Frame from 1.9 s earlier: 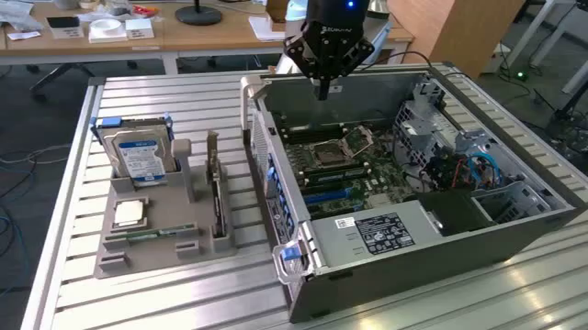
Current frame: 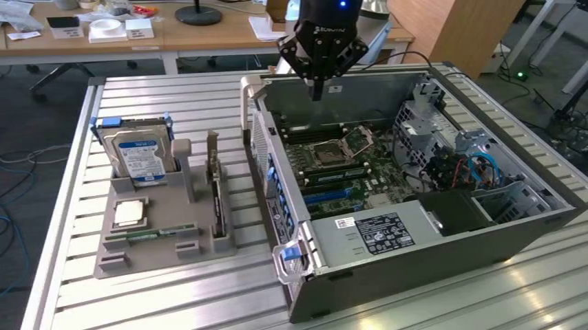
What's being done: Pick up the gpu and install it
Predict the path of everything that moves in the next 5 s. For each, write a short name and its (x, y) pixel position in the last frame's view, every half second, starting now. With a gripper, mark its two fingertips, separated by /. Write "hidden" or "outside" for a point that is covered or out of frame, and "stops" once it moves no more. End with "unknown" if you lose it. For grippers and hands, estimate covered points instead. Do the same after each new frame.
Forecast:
gripper: (313, 98)/(313, 98) (310, 98)/(310, 98) (308, 99)/(307, 99) (305, 99)/(305, 99) (302, 99)/(301, 99) (298, 99)/(297, 99) (293, 99)/(292, 99) (288, 100)/(287, 100) (283, 100)/(282, 100) (278, 100)/(278, 100) (274, 100)/(274, 100)

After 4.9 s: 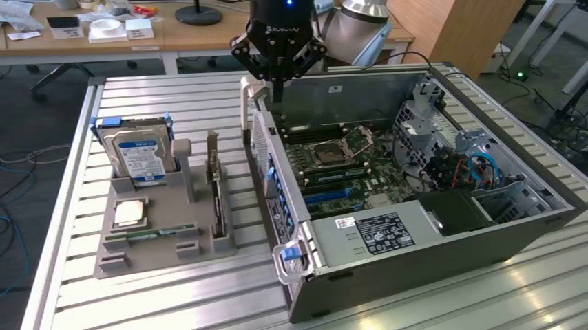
gripper: (275, 100)/(275, 100) (271, 101)/(270, 101) (264, 101)/(264, 101) (258, 101)/(258, 101) (253, 102)/(252, 102) (247, 102)/(247, 102) (242, 102)/(242, 102) (237, 103)/(237, 103) (233, 103)/(232, 103) (228, 103)/(228, 103) (227, 103)/(226, 103)

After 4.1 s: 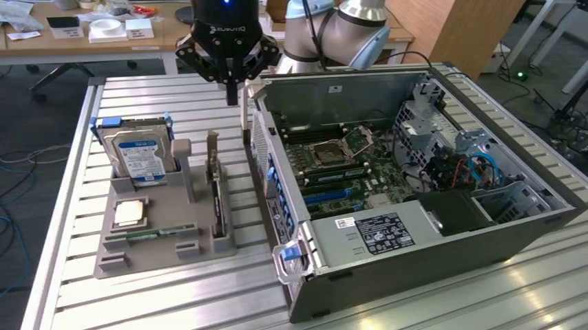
gripper: (232, 103)/(232, 103) (228, 103)/(227, 103) (227, 103)/(226, 103) (225, 104)/(225, 104) (222, 104)/(221, 104) (218, 104)/(217, 104) (213, 104)/(213, 104) stops

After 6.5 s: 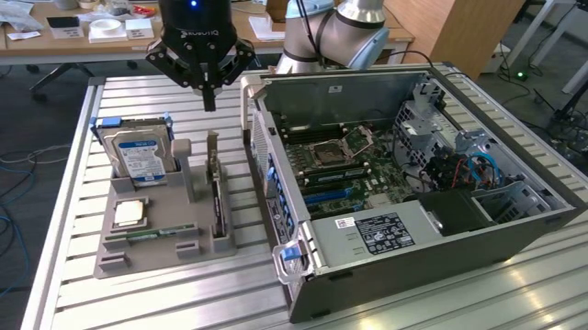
gripper: (210, 109)/(210, 109) (210, 110)/(209, 110) (209, 112)/(209, 112) (208, 113)/(208, 113) (207, 115)/(207, 115) (207, 116)/(206, 116) (206, 118)/(206, 118) (206, 119)/(205, 119) (205, 122)/(205, 122) (205, 125)/(205, 125) (205, 128)/(204, 128)

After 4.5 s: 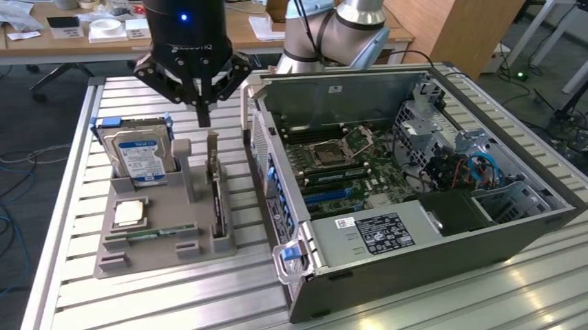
gripper: (205, 125)/(205, 125) (205, 128)/(204, 128) (205, 130)/(204, 130) (202, 131)/(202, 131) (201, 131)/(200, 131) (200, 131)/(200, 131) (200, 131)/(199, 131) (200, 131)/(199, 131) (200, 131)/(199, 131) (202, 131)/(197, 131) (209, 130)/(190, 132)

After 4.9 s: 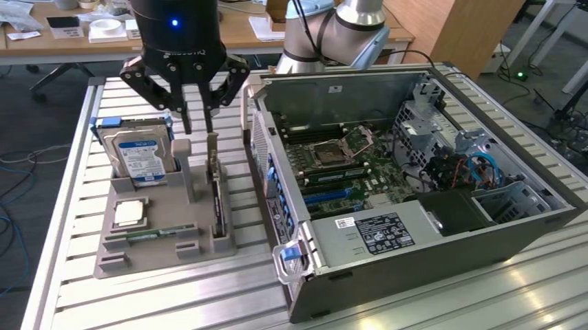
gripper: (207, 131)/(192, 132) (214, 129)/(185, 131) (214, 129)/(184, 131) (214, 131)/(185, 133) (215, 136)/(186, 138) (215, 140)/(187, 142) (216, 142)/(187, 144) stops

